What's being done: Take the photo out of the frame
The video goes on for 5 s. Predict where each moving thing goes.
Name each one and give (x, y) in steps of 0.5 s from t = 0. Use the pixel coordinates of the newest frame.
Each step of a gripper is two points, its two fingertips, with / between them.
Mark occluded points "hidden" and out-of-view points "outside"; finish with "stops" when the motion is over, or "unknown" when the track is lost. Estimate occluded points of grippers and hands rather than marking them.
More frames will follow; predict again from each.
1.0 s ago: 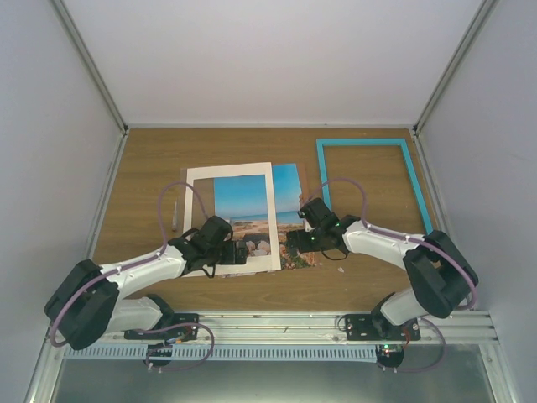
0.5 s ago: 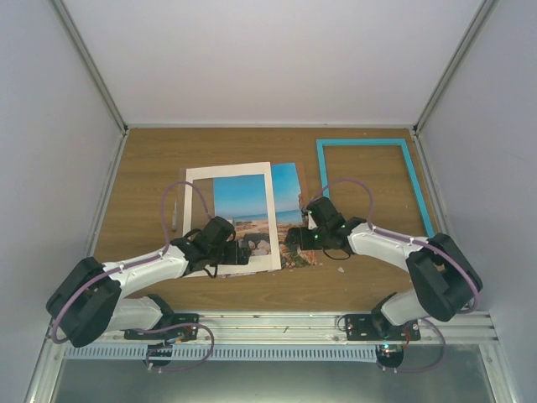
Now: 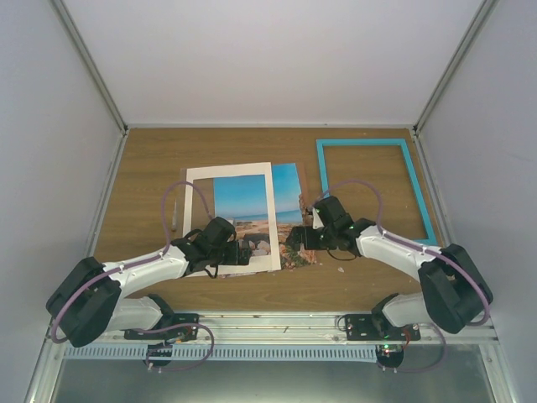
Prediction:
beach photo: (259, 217) (259, 217) (259, 217) (259, 217) (259, 217) (259, 217) (259, 217) (259, 217) (259, 217) (261, 216) (271, 213)
robot's left gripper: (224, 252)/(252, 252) (224, 252)/(251, 252) (224, 252)/(251, 252) (223, 253)/(251, 252) (223, 253)/(251, 252) (223, 253)/(251, 252) (223, 253)/(251, 252) (223, 253)/(251, 252) (224, 253)/(251, 253) (228, 254)/(255, 255) (235, 256)/(262, 258)
robot's right gripper: (287, 241)/(313, 241) (295, 255)/(320, 256) (294, 254)/(319, 255) (293, 259)/(318, 260) (288, 255)/(312, 258) (289, 247)/(310, 251) (286, 237)/(304, 243) (283, 223)/(296, 228) (283, 216)/(292, 220) (292, 218)/(294, 218) (307, 215)/(307, 215)

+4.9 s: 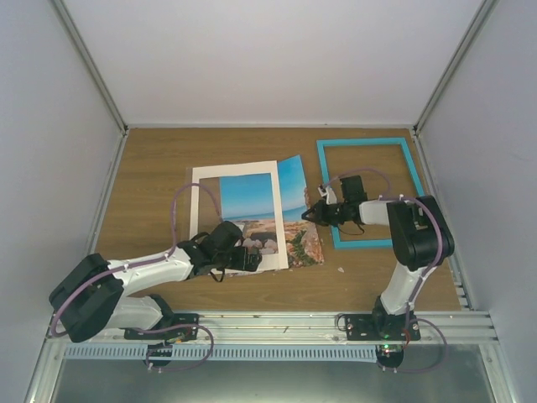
beach photo: (267, 215) (282, 207) (298, 194) (312, 172) (309, 167) (277, 190) (258, 207) (260, 214) stops
robot's left gripper: (235, 256)/(262, 258) (231, 251)/(258, 252) (218, 242)/(245, 240) (215, 238)/(240, 234) (196, 232)/(221, 223) (188, 225)/(215, 217) (191, 228)/(218, 220) (202, 236)/(227, 228) (207, 238)/(231, 230) (208, 236)/(232, 229) (197, 226)/(222, 220)
robot's right gripper: (303, 216)/(303, 216) (315, 205)/(315, 205) (330, 190)/(330, 190) (343, 167)/(344, 167) (325, 161)/(325, 161) (291, 167)/(291, 167) (289, 211)/(289, 212) (295, 216)/(295, 216) (297, 213)/(297, 213) (297, 215)/(302, 218) (313, 201)/(335, 206)

